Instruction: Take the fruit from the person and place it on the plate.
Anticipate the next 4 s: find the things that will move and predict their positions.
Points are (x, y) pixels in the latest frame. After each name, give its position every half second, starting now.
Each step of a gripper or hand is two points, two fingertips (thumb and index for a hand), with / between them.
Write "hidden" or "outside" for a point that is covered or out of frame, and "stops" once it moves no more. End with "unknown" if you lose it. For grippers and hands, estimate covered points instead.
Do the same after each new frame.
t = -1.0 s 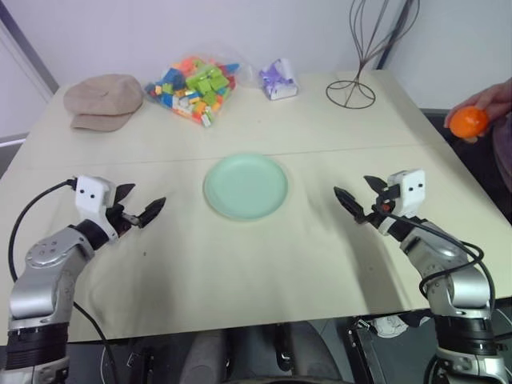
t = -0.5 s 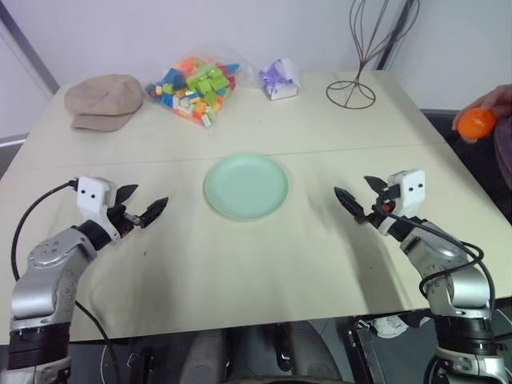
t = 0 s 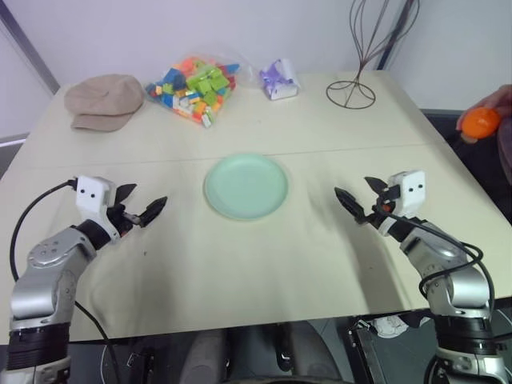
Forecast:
orange fruit: (481, 122) (480, 122) (337, 86) (216, 120) (189, 127) (187, 129) (181, 130) (196, 167) (234, 192)
left gripper: (137, 184)/(167, 197) (137, 184)/(167, 197) (137, 184)/(167, 197) (132, 160)/(166, 176) (159, 131)/(191, 148) (172, 120)/(206, 136) (167, 119)/(202, 135) (185, 143)/(215, 163) (226, 146)/(250, 167)
right gripper: (364, 177)/(334, 187) (364, 177)/(334, 187) (364, 177)/(334, 187) (363, 176)/(333, 187) (355, 173)/(326, 184) (353, 176)/(325, 187) (353, 177)/(324, 188) (355, 181)/(326, 192) (357, 186)/(327, 195)
human hand: (487, 108)/(458, 127) (487, 107)/(457, 127) (340, 64)/(326, 87) (211, 98)/(210, 120) (182, 104)/(185, 127) (178, 108)/(185, 129) (238, 112)/(244, 128) (381, 118)/(383, 125) (476, 133)/(475, 129)

